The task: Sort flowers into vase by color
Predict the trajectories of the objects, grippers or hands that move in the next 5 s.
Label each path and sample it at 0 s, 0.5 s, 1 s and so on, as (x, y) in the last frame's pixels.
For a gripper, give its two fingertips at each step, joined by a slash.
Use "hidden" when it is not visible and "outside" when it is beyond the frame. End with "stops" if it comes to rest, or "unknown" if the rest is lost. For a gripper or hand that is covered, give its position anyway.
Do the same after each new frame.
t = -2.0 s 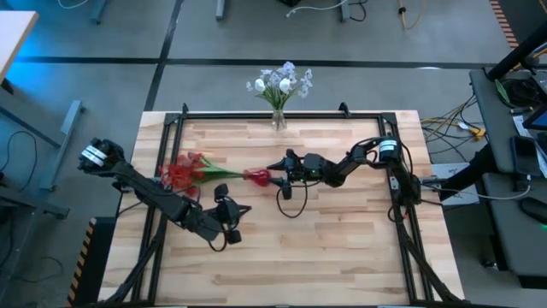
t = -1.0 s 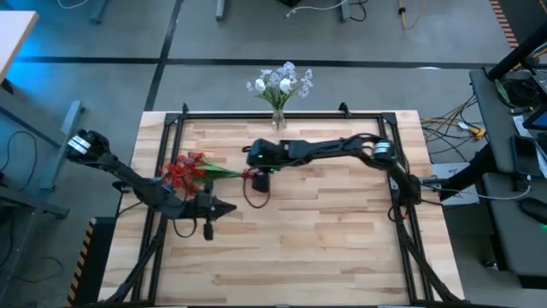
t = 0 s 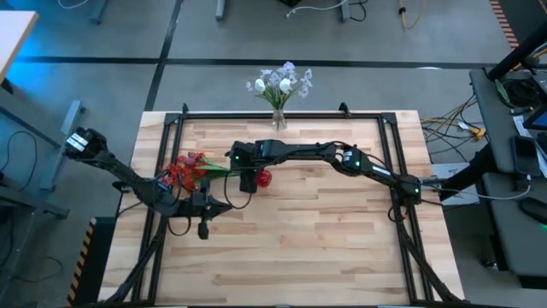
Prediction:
red glass vase: (259, 178) (249, 177) (239, 175) (240, 169) (255, 165) (272, 170) (275, 179) (277, 185) (276, 184) stops
red flower bouquet: (194, 173) (189, 169) (184, 165) (182, 158) (194, 141) (216, 137) (225, 147) (232, 152) (233, 152) (244, 155) (250, 163)
robot's left gripper: (232, 208)/(232, 208) (232, 208)/(232, 208) (232, 209)/(232, 209) (233, 212)/(233, 212) (234, 212)/(234, 212) (244, 195)/(244, 195) (255, 172)/(255, 172) (260, 177)/(260, 177) (260, 180)/(260, 180) (267, 166)/(267, 166) (271, 167)/(271, 167)
robot's right gripper: (243, 178)/(244, 170) (227, 177)/(228, 169) (219, 175)/(220, 166) (217, 168)/(218, 159) (236, 159)/(237, 149) (260, 165)/(262, 155) (266, 179)/(267, 169) (266, 181)/(267, 172) (266, 180)/(267, 170) (263, 183)/(264, 173) (261, 182)/(261, 172)

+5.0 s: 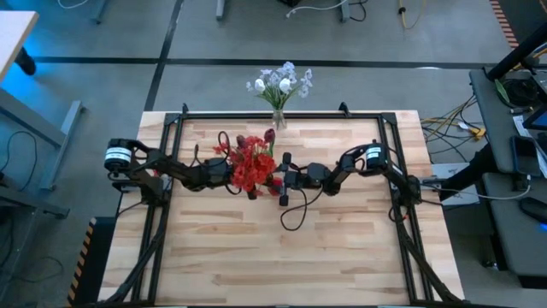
red flower bouquet: (250, 163) (260, 169) (262, 175) (261, 175) (259, 170) stops
robot's right gripper: (261, 182)/(261, 172) (260, 179)/(261, 169) (260, 179)/(262, 166) (261, 179)/(262, 165) (264, 177)/(265, 161) (264, 176)/(266, 162) (267, 175)/(269, 161) (268, 173)/(270, 159) (273, 177)/(276, 161) (276, 177)/(277, 161) (287, 181)/(288, 165)

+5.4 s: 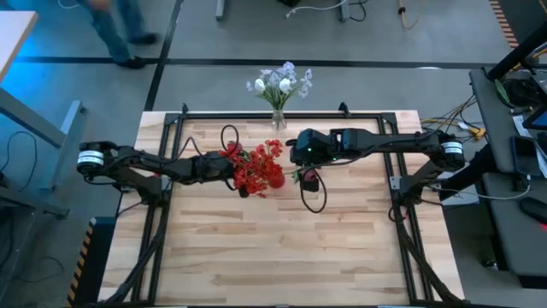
robot's left gripper: (262, 166)/(262, 166) (262, 166)/(262, 166) (262, 167)/(262, 167) (261, 169)/(261, 169) (256, 170)/(256, 170) (249, 174)/(249, 174) (239, 176)/(239, 176) (237, 175)/(237, 175) (232, 173)/(232, 173) (224, 171)/(224, 171) (217, 173)/(217, 173)
robot's right gripper: (293, 177)/(294, 160) (296, 177)/(298, 163) (302, 168)/(304, 156) (304, 166)/(305, 158) (314, 155)/(314, 154) (312, 164)/(312, 164) (316, 170)/(316, 170) (327, 174)/(327, 174) (336, 174)/(336, 174) (344, 171)/(344, 171) (345, 167)/(345, 167)

